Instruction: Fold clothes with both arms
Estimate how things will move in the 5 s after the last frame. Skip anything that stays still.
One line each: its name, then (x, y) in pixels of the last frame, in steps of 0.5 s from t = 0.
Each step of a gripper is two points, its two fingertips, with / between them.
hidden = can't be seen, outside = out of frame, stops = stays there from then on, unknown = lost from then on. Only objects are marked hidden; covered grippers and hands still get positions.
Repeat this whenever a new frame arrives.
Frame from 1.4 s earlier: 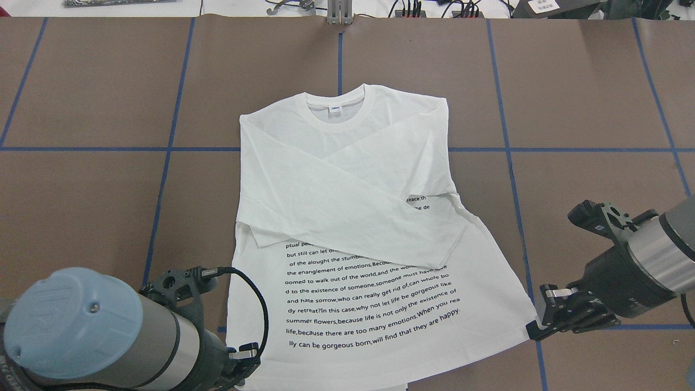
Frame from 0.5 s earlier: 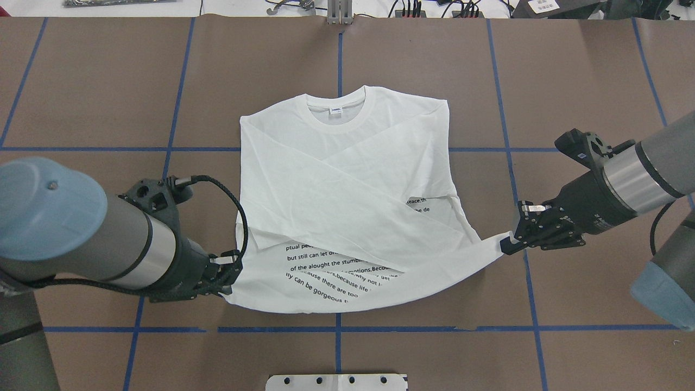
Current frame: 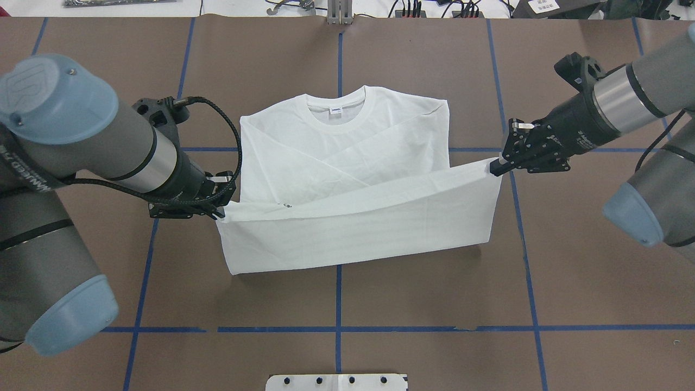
white long-sleeve shirt: (353, 186) (351, 177) (349, 169) (346, 162) (342, 158) stops
robot's left gripper: (219, 211)/(221, 210) (221, 172)/(223, 171) (223, 134)/(224, 133) (232, 103)/(233, 103) (227, 106)/(229, 105) (225, 103)/(226, 103) (226, 102)/(227, 101) (219, 102)/(231, 98) (200, 101)/(237, 88) (204, 98)/(241, 82) (207, 100)/(244, 84)
robot's right gripper: (490, 168)/(491, 169) (466, 119)/(467, 120) (447, 97)/(448, 98) (442, 90)/(443, 91) (446, 96)/(448, 97) (449, 99)/(450, 100) (440, 105)/(441, 106) (438, 105)/(448, 110) (434, 99)/(467, 116) (429, 157)/(464, 169) (429, 182)/(464, 192)

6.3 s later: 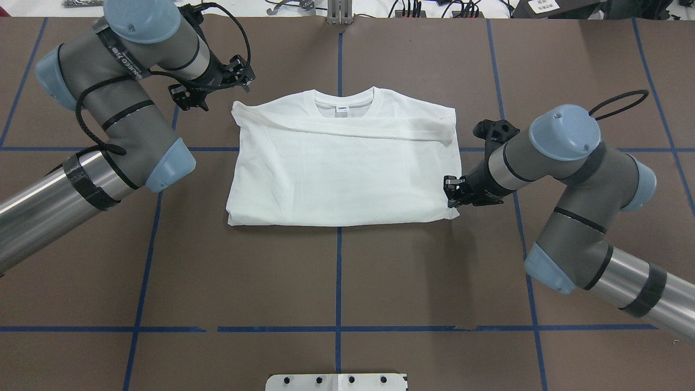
white long-sleeve shirt: (343, 162) (382, 187) (420, 233) (432, 253) (439, 267) (446, 280) stops
robot's left gripper: (207, 106)/(245, 89) (207, 106)/(246, 89) (207, 106)/(248, 88) (209, 105)/(249, 88) (229, 130)/(271, 114) (278, 202)/(318, 183) (295, 262)/(332, 238) (295, 282)/(330, 258) (296, 286)/(327, 263) (304, 284)/(330, 265) (305, 280)/(327, 265)
robot's right gripper: (450, 204)/(451, 204) (480, 237)/(481, 238) (513, 316)/(514, 316) outside (504, 356)/(539, 354) (525, 245)/(566, 253) (534, 218)/(574, 230) stops

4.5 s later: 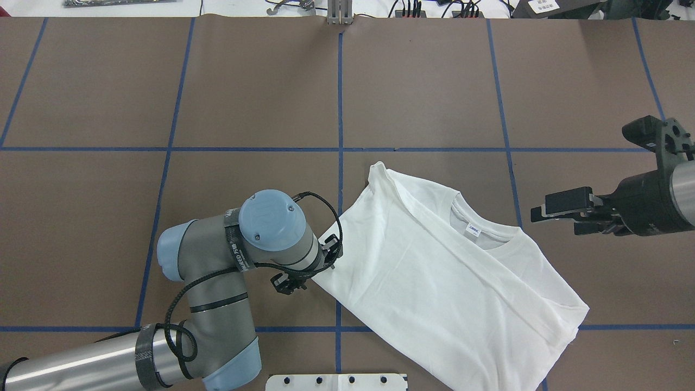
white long-sleeve shirt: (447, 282) (447, 282) (443, 279) (405, 254) (373, 226) (347, 196) (338, 181) stops
robot's left gripper: (304, 284)/(330, 265) (305, 280)/(327, 264) (312, 260)/(312, 259) (289, 206)/(290, 206) (256, 147)/(257, 146) (268, 97)/(269, 96) (268, 82)/(271, 81) (250, 71)/(277, 58) (212, 88)/(248, 73) (190, 112)/(229, 97) (187, 124)/(227, 109)
robot's right gripper: (532, 217)/(572, 228) (533, 217)/(573, 228) (533, 216)/(573, 228) (532, 217)/(572, 228) (531, 217)/(571, 228) (528, 215)/(568, 227) (523, 212)/(563, 223) (504, 203)/(543, 214) (464, 202)/(505, 207) (392, 216)/(437, 211) (349, 250)/(391, 236)

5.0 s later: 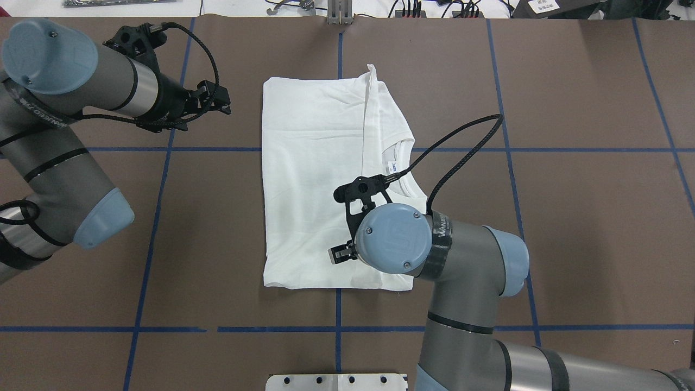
robot's left gripper: (188, 125)/(227, 110) (189, 128)/(228, 113) (189, 130)/(229, 115) (190, 132)/(229, 118) (190, 133)/(229, 119) (191, 132)/(230, 118) (192, 132)/(232, 117) (202, 141)/(241, 126) (210, 146)/(249, 130) stops
robot's right gripper: (347, 252)/(389, 238) (341, 271)/(380, 255) (346, 276)/(376, 262) (356, 271)/(372, 262) (349, 274)/(375, 260) (349, 275)/(380, 258) (358, 272)/(388, 256) (391, 268)/(421, 252) (424, 264)/(456, 247) (398, 228)/(432, 210) (372, 196)/(404, 180)

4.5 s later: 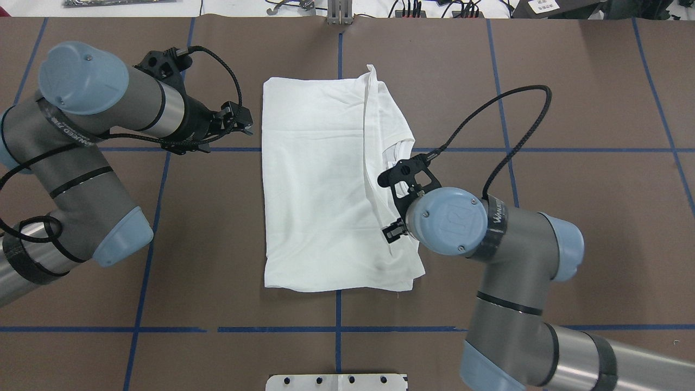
robot's left gripper: (210, 146)/(249, 131) (209, 147)/(248, 131) (210, 146)/(248, 131) (210, 146)/(249, 131) (212, 146)/(251, 130) (214, 146)/(253, 131) (241, 192)/(279, 173) (277, 257)/(314, 235) (271, 281)/(309, 260) (261, 285)/(299, 263) (258, 288)/(295, 267)
robot's right gripper: (398, 228)/(433, 210) (372, 196)/(404, 180) (369, 195)/(400, 180) (377, 198)/(408, 183) (413, 194)/(444, 177) (442, 185)/(474, 167) (429, 195)/(467, 177) (424, 207)/(464, 192) (419, 207)/(460, 194) stops

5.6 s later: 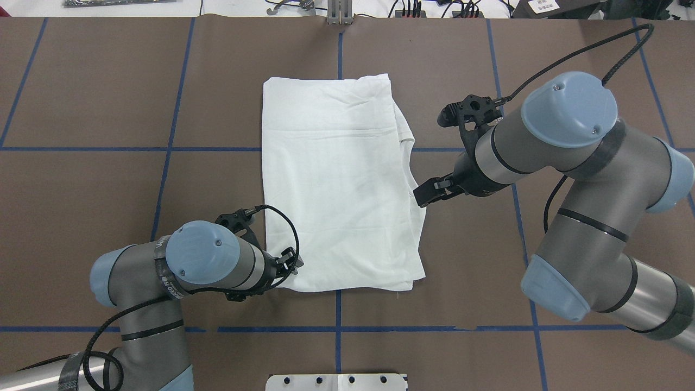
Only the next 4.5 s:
robot's left gripper: (261, 288)/(294, 269) (281, 280)/(286, 277) (285, 278)/(288, 276) (283, 280)/(285, 279) (282, 278)/(285, 277) (283, 277)/(285, 276) (282, 275)/(285, 274) stops
robot's right gripper: (421, 203)/(462, 191) (425, 199)/(466, 188) (426, 197)/(468, 190) (406, 224)/(450, 231) (379, 264)/(420, 282) (382, 269)/(421, 288) (379, 270)/(417, 289) (380, 278)/(418, 295) (380, 284)/(419, 301) (381, 285)/(414, 299)

